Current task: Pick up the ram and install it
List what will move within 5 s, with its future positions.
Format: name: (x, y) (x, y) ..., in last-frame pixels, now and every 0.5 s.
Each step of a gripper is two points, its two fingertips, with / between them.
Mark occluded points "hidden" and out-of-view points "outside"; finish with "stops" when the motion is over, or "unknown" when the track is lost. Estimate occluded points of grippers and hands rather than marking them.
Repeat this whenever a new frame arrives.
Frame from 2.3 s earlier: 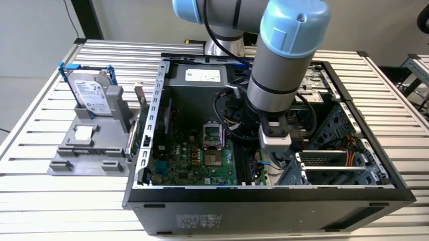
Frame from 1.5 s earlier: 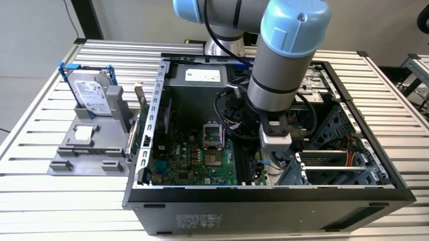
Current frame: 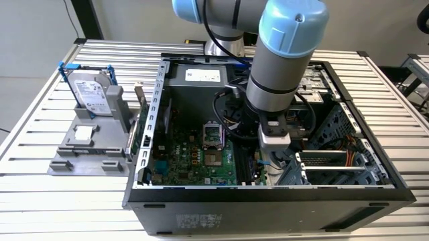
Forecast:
gripper: (249, 153)/(249, 153) (249, 153)/(249, 153) (249, 154)/(249, 154) (249, 154)/(249, 154) (249, 153)/(249, 153) (250, 153)/(250, 153) (250, 152)/(250, 152) (251, 150)/(251, 150) (252, 147)/(252, 147) stops

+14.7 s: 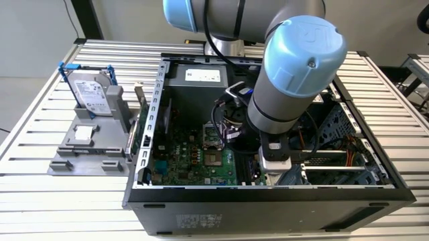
gripper: (249, 153)/(249, 153) (249, 153)/(249, 153) (250, 153)/(250, 153) (249, 153)/(249, 153) (250, 154)/(250, 154) (249, 154)/(249, 154) (249, 154)/(249, 154) (242, 154)/(258, 154) (232, 152)/(269, 152) (233, 147)/(271, 148) (235, 143)/(274, 143)

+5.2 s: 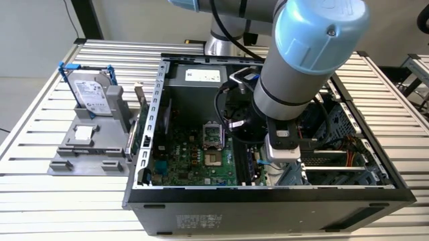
gripper: (235, 142)/(274, 142) (253, 144)/(253, 144) (253, 144)/(253, 144) (253, 144)/(253, 144) (253, 144)/(253, 144) (254, 148)/(254, 148) (254, 151)/(254, 151) stops

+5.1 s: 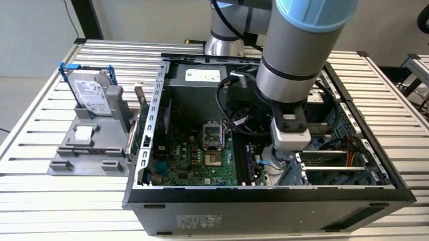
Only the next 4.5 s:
gripper: (257, 150)/(257, 150) (255, 145)/(255, 145) (255, 143)/(255, 143) (255, 144)/(255, 144) (254, 144)/(254, 144) (253, 143)/(253, 143) stops

